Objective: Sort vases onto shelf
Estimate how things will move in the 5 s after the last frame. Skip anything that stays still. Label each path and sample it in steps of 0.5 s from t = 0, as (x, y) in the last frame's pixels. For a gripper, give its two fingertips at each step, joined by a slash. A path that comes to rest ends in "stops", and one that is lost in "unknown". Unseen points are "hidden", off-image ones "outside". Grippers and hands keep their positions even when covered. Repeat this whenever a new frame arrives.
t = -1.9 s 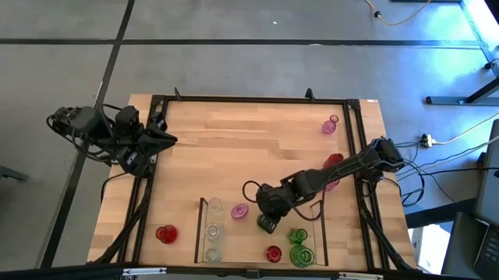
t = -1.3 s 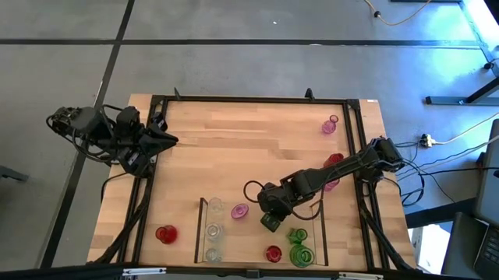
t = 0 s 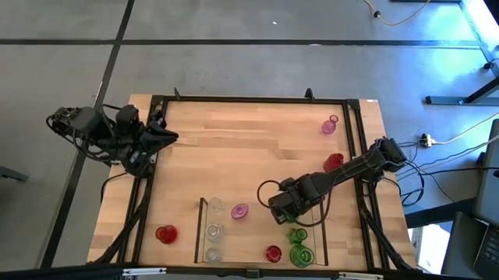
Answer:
robot's left gripper: (179, 136)/(178, 139) (173, 130)/(172, 133) (173, 127)/(171, 129) (173, 126)/(171, 128) (173, 126)/(171, 128) (173, 126)/(171, 128) (173, 126)/(171, 128) (173, 123)/(172, 126) (173, 124)/(172, 126) (174, 129)/(172, 132) (179, 129)/(177, 132)
robot's right gripper: (295, 211)/(295, 211) (300, 210)/(301, 210) (302, 210)/(302, 210) (301, 210)/(302, 210) (302, 212)/(303, 212) (302, 210)/(307, 209) (302, 211)/(307, 210) (302, 214)/(307, 213) (302, 206)/(307, 205) (304, 181)/(309, 180) (309, 129)/(314, 128)

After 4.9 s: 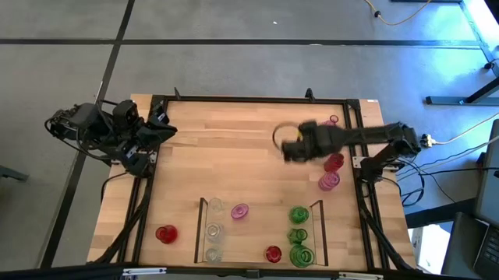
robot's left gripper: (177, 130)/(176, 132) (186, 126)/(185, 129) (194, 117)/(193, 120) (199, 116)/(199, 118) (202, 117)/(202, 119) (205, 115)/(205, 117) (206, 115)/(205, 117) (206, 115)/(205, 117) (206, 115)/(205, 117) (208, 117)/(207, 119) (209, 118)/(209, 120)
robot's right gripper: (306, 144)/(311, 144) (333, 106)/(338, 106) (343, 120)/(347, 119) (336, 118)/(340, 119) (333, 116)/(337, 117) (333, 112)/(337, 113) (331, 116)/(336, 117) (332, 118)/(336, 118) (330, 118)/(335, 118) (330, 120)/(334, 120) (325, 131)/(328, 131)

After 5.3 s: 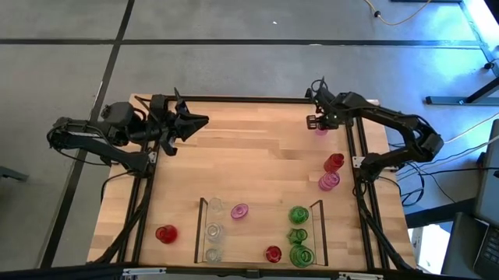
narrow-necked pink vase: (322, 127) (294, 147) (267, 167) (251, 183) (244, 197) (239, 211) (237, 221) (236, 226) (236, 229) stops
oval pink glass vase: (239, 211) (239, 211) (239, 211) (239, 213) (239, 216) (237, 227) (236, 237) (235, 241) (235, 245) (235, 249) (235, 251)
robot's left gripper: (209, 118)/(209, 120) (209, 118)/(209, 120) (208, 124)/(208, 126) (179, 145)/(179, 146) (173, 146)/(173, 147) stops
robot's right gripper: (323, 128)/(324, 128) (296, 124)/(296, 124) (270, 166)/(270, 166) (249, 179)/(249, 179) (245, 194)/(245, 194) (246, 206)/(246, 205) (241, 216)/(241, 216) (241, 220)/(241, 220) (240, 222)/(240, 222) (240, 226)/(240, 226) (239, 229)/(239, 229)

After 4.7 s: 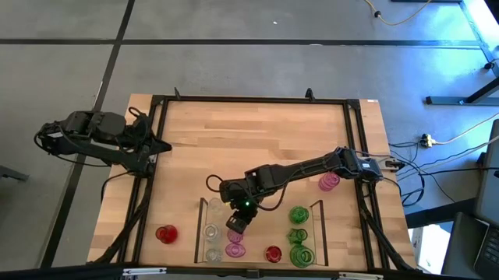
narrow-necked pink vase: (235, 234) (237, 228) (238, 222) (239, 216) (240, 213) stops
robot's right gripper: (240, 227)/(240, 227) (239, 228)/(239, 228) (239, 224)/(239, 224) (243, 208)/(243, 208) (245, 206)/(245, 206) (245, 207)/(245, 207) (245, 206)/(245, 206) (244, 208)/(244, 207) (244, 209)/(244, 209) stops

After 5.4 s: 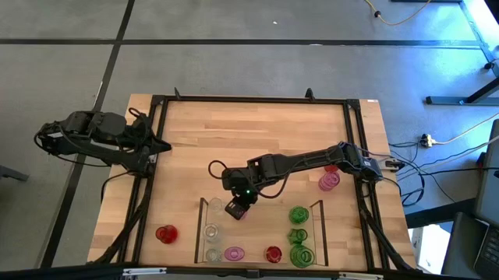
robot's left gripper: (172, 147)/(172, 149) (172, 147)/(172, 149) (172, 147)/(172, 149) (172, 147)/(172, 149) (171, 155)/(171, 156) (179, 153)/(179, 155) (205, 162)/(204, 163) (216, 153)/(216, 154) stops
robot's right gripper: (238, 210)/(240, 208) (238, 210)/(240, 208) (238, 211)/(241, 209) (238, 208)/(240, 206) (269, 174)/(272, 172) (321, 173)/(324, 173) (338, 173)/(341, 173) (339, 167)/(342, 168) (343, 152)/(346, 153) (340, 157)/(343, 158) (335, 159)/(338, 160)

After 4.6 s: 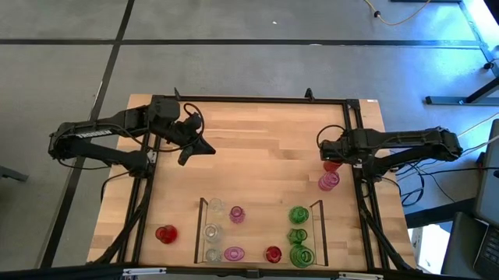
red glass vase: (334, 163) (331, 162) (324, 159) (304, 152) (280, 189) (273, 224) (272, 233) stops
robot's right gripper: (340, 157)/(343, 158) (333, 159)/(336, 160) (330, 159)/(331, 159) (313, 149)/(313, 149) (286, 180)/(286, 180) (280, 217)/(280, 217) (277, 225)/(277, 225) (279, 225)/(279, 225) (276, 228)/(276, 228) stops

